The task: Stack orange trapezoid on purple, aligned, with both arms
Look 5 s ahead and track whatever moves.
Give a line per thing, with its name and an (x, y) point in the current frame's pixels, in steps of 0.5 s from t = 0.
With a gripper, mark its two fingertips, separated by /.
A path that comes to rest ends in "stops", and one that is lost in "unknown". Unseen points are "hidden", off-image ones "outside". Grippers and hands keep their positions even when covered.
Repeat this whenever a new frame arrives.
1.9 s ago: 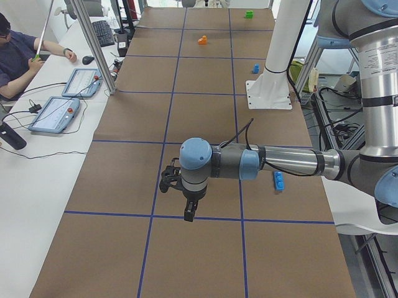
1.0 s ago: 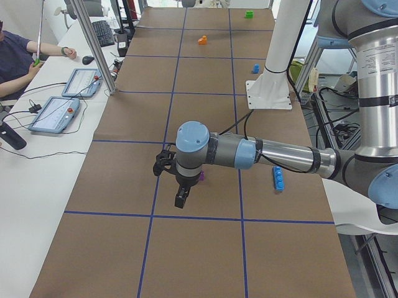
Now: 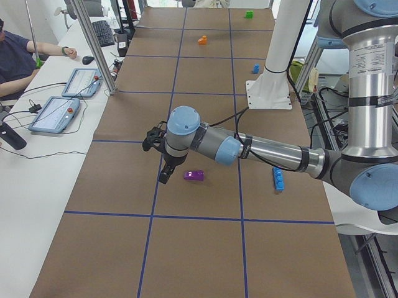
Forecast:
purple trapezoid block: (194, 176) (194, 176) (194, 176) (194, 176) (194, 176) (194, 170) (194, 162) (192, 145) (192, 113) (198, 92) (199, 92)
robot's left gripper: (165, 180)/(176, 162) (179, 174)/(185, 157) (188, 174)/(192, 159) (191, 180)/(195, 165) (193, 181)/(197, 167) (195, 179)/(197, 170) (195, 174)/(196, 169) (193, 149)/(194, 143) (194, 113)/(195, 108) (200, 94)/(200, 90) (202, 92)/(203, 88)

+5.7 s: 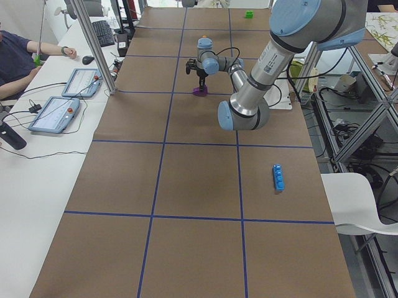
robot's left gripper: (202, 92)/(202, 89) (201, 92)/(202, 89) (201, 93)/(202, 89) (200, 93)/(202, 85) (198, 87)/(202, 77) (185, 103)/(193, 92) (169, 124)/(181, 113) (168, 127)/(181, 115) (168, 127)/(181, 115) (168, 127)/(181, 115) (169, 130)/(181, 118)
robot's right gripper: (195, 6)/(192, 1) (195, 6)/(192, 1) (195, 6)/(192, 1) (195, 6)/(192, 1) (195, 9)/(193, 4) (196, 22)/(195, 17) (200, 36)/(200, 31) (205, 40)/(204, 35) (205, 41)/(205, 38) stops

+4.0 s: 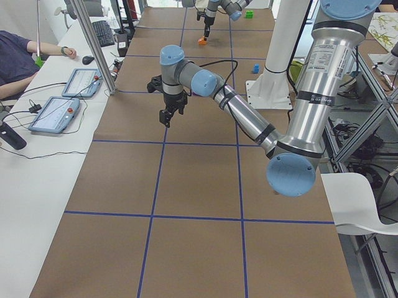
orange trapezoid block: (203, 40) (201, 40) (199, 40) (197, 46) (197, 58) (196, 71) (198, 78) (201, 83) stops
robot's left gripper: (168, 127)/(181, 115) (168, 127)/(181, 115) (169, 130)/(181, 118) (172, 162)/(182, 147) (175, 188)/(186, 169) (182, 195)/(191, 175) (185, 198)/(194, 178) stops
robot's right gripper: (205, 41)/(205, 38) (204, 43)/(204, 40) (203, 42)/(203, 40) (195, 44)/(195, 41) (195, 56)/(196, 53) (198, 74)/(199, 71) (202, 83)/(203, 80) (203, 85)/(204, 82) stops

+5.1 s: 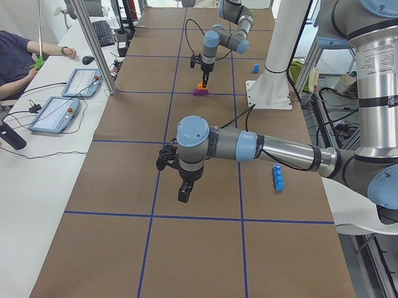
robot's left gripper: (185, 199)/(194, 179) (185, 200)/(194, 179) (185, 200)/(194, 179) (185, 200)/(194, 179) (188, 202)/(196, 181) (186, 202)/(194, 182) (188, 209)/(195, 187) (194, 213)/(201, 192) (198, 214)/(205, 192) stops
robot's right gripper: (204, 87)/(205, 84) (204, 90)/(204, 86) (204, 91)/(204, 86) (203, 90)/(203, 81) (192, 69)/(193, 61) (180, 38)/(179, 31) (182, 15)/(179, 9) (199, 8)/(196, 2) (206, 8)/(204, 2) stops

